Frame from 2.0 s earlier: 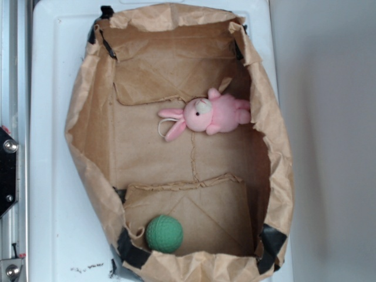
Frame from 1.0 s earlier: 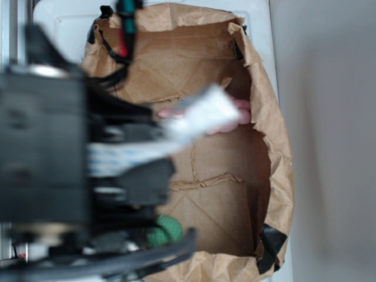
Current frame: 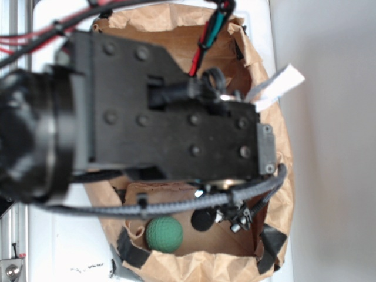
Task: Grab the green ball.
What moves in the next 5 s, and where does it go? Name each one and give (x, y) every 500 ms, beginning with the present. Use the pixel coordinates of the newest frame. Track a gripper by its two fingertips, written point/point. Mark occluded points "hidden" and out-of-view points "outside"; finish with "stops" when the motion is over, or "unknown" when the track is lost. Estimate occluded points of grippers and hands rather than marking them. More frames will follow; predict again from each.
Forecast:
black robot gripper: (191, 135)/(199, 193) (160, 162)/(179, 209) (134, 193)/(167, 224) (135, 181)/(169, 208) (139, 185)/(173, 212) (144, 178)/(178, 205) (147, 176)/(182, 205) (153, 177)/(189, 204) (157, 178)/(193, 203) (157, 176)/(193, 202) (153, 183)/(188, 209)

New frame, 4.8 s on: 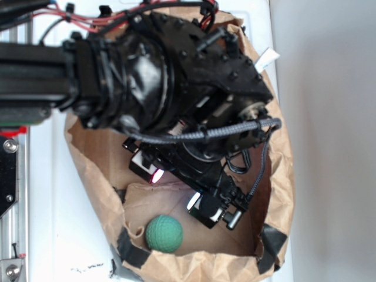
green ball: (164, 234) (164, 234) (164, 234) (165, 234) (167, 234) (165, 235) (164, 235) (169, 236) (173, 236) (174, 235) (176, 233)
black robot gripper: (157, 176)/(193, 201) (146, 194)/(180, 221) (137, 206)/(169, 234) (142, 220)/(174, 247) (143, 231)/(177, 256) (140, 234)/(173, 258) (141, 237)/(174, 259) (146, 236)/(178, 259) (153, 229)/(176, 253) (154, 234)/(182, 256) (156, 232)/(187, 255)

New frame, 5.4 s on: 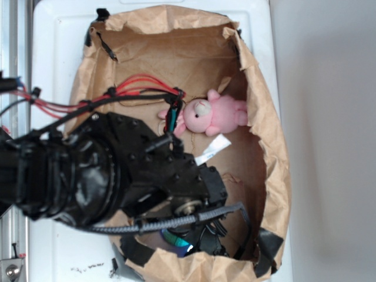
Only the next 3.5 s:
green ball: (179, 229) (178, 228) (175, 227) (169, 219) (168, 202) (176, 176) (179, 162) (175, 163)
black robot gripper: (158, 223)/(190, 249) (161, 219)/(187, 246) (163, 215)/(181, 243) (155, 211)/(172, 234) (153, 196)/(167, 215) (164, 166)/(173, 191) (169, 148)/(174, 178) (166, 148)/(169, 181)

